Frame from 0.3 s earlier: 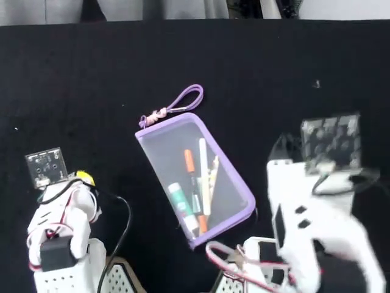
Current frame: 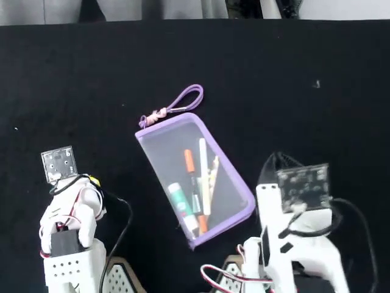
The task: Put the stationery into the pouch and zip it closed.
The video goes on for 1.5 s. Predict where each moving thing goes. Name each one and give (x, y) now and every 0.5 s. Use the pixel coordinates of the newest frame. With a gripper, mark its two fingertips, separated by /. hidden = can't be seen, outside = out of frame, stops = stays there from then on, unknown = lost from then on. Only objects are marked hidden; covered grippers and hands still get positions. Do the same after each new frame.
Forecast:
left gripper: (95, 184)/(89, 182) (93, 197)/(87, 195) stops
right gripper: (280, 154)/(274, 154) (263, 166)/(257, 167) (256, 189)/(249, 190) (255, 192)/(249, 193)

